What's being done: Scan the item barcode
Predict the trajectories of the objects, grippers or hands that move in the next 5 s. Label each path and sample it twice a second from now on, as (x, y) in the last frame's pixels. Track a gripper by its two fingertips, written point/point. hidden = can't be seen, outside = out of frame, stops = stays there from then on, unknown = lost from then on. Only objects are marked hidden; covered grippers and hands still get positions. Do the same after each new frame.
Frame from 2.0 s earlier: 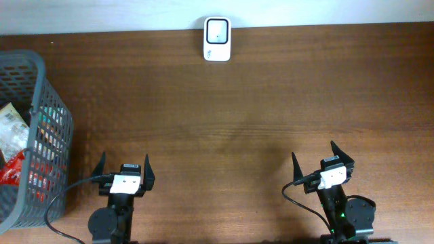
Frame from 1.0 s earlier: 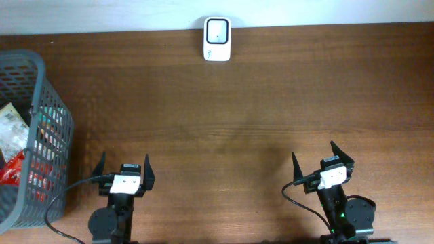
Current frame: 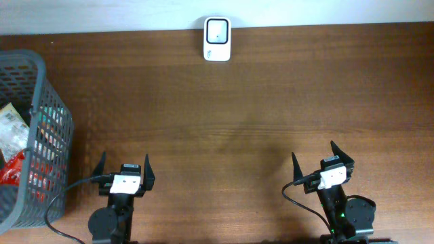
red snack bag: (16, 172) (16, 172) (16, 172) (16, 172) (16, 172) (16, 172) (16, 172) (16, 172) (82, 150) (148, 129) (201, 111)
robot's left gripper: (105, 153)/(144, 156) (105, 153)/(144, 156) (95, 123)/(140, 130) (96, 53)/(140, 69) outside/(3, 91) outside (16, 186)/(30, 159) (20, 173)/(21, 171) (0, 90)/(3, 89) (178, 85)/(190, 89) (101, 58)/(132, 55)

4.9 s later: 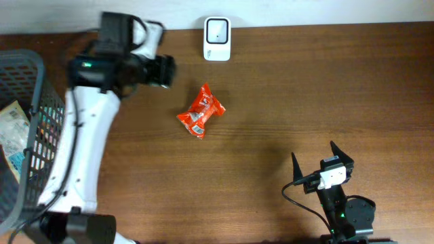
white pouch with blue label: (15, 138) (15, 138) (15, 138) (15, 138) (15, 137) (33, 131) (107, 113) (166, 111) (174, 115) stops
orange tissue pack: (46, 125) (46, 125) (46, 125) (46, 125) (46, 125) (47, 126) (49, 134) (50, 139) (50, 139) (50, 139) hidden
robot's left gripper: (145, 63)/(172, 67) outside/(7, 98) outside/(14, 107) (9, 132)/(29, 114) (24, 141)/(24, 141) outside (92, 69)/(92, 69) (169, 108)/(187, 107) (57, 54)/(94, 37) (8, 143)/(27, 117) (32, 147)/(47, 128)

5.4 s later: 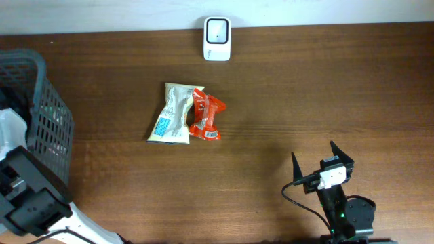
orange tissue pack: hidden (132, 79) (186, 98) (241, 117) stops
teal tissue pack: (50, 115) (50, 115) (50, 115) (50, 115) (50, 115) (50, 115) hidden hidden (147, 58) (242, 103) (262, 124)
robot's left gripper: (45, 144)/(47, 141) (78, 63)/(81, 61) (221, 104)/(226, 105) (139, 48)/(172, 46) outside/(8, 81) (18, 125)/(36, 105) (39, 131)/(53, 113) (35, 119)/(36, 119) (90, 59)/(91, 59) (237, 100)/(237, 100) (235, 112)/(258, 122)

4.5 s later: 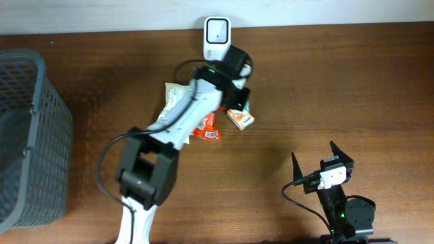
teal tissue pack: (242, 103) (262, 124) stops
robot's left gripper: (237, 100)/(237, 100) (235, 112)/(258, 122) (55, 51)/(97, 42) (33, 64)/(75, 52) (29, 89)/(75, 75) (34, 94)/(79, 81) stops
robot's right gripper: (294, 153)/(329, 142) (294, 153)/(329, 142) (294, 153)/(329, 142) (294, 153)/(329, 142) (294, 153)/(329, 142) (294, 153)/(329, 142) (294, 153)/(329, 142) (305, 149)/(343, 143) (280, 156)/(310, 139) (253, 116)/(271, 109) (205, 95)/(225, 78)

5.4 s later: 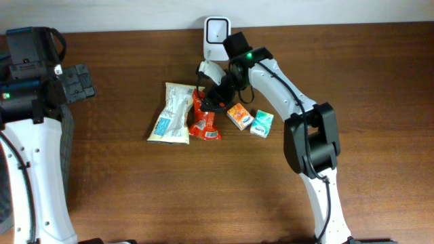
red snack bag: (206, 115) (217, 108) (218, 107) (210, 114) (219, 115) (231, 73) (217, 34) (213, 16) (217, 11) (218, 14) (270, 67)
orange tissue pack: (241, 117) (241, 117) (241, 117) (243, 118) (251, 114) (257, 108) stops
robot's right gripper: (202, 110)/(212, 92) (210, 109)/(211, 109) (225, 93)/(226, 93) (218, 101)/(232, 98) (220, 110)/(221, 110) (243, 62)/(243, 62) (225, 33)/(226, 33) (209, 2)/(210, 1) (214, 2)/(214, 2) (211, 11)/(212, 11) (314, 57)/(315, 57)

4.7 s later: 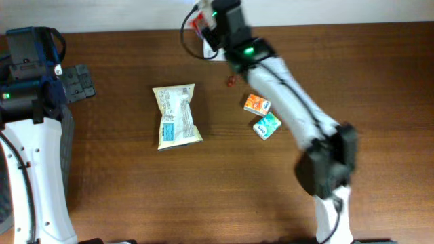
red snack bag: (206, 23) (313, 97) (329, 112) stops
teal tissue pack: (267, 126) (267, 126) (267, 126) (267, 126) (263, 138) (253, 148) (252, 151) (252, 152) (248, 155) (242, 120) (235, 84)
robot's right gripper: (217, 15)/(217, 15) (346, 88)/(346, 88) (331, 97)/(345, 106) (289, 94)/(301, 97) (262, 137)/(269, 139) (249, 140)/(259, 129) (256, 144)/(257, 143) (248, 148)/(255, 142) (252, 152)/(252, 152) (235, 104)/(235, 104) (263, 69)/(263, 69)

